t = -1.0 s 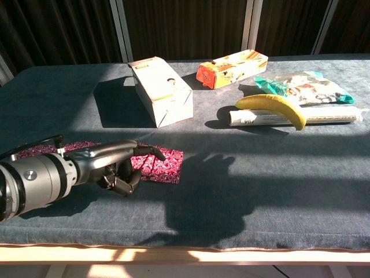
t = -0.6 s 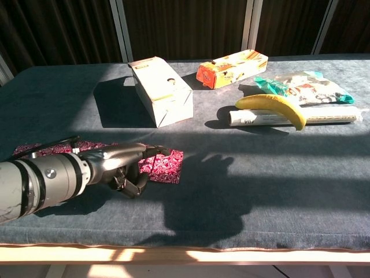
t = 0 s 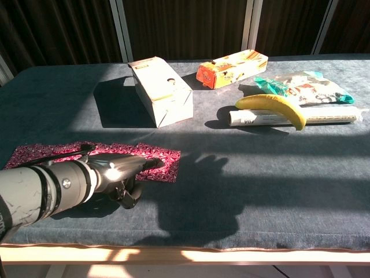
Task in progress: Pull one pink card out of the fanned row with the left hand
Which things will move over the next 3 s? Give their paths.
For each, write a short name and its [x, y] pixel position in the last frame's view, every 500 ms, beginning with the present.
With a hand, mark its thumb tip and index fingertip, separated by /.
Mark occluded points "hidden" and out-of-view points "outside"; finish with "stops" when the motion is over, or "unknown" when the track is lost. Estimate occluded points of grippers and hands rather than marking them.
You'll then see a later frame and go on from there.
pink patterned card: [164, 164] [171, 181] [164, 209] stops
pink patterned card: [157, 163] [159, 163] [159, 163] [160, 163] [166, 164] [195, 165] [200, 170]
left robot hand: [139, 185]/[162, 164] [144, 195]/[169, 181] [142, 197]/[161, 207] [134, 178]/[160, 160] [141, 187]/[165, 170] [176, 192]/[198, 174] [179, 156]/[203, 138]

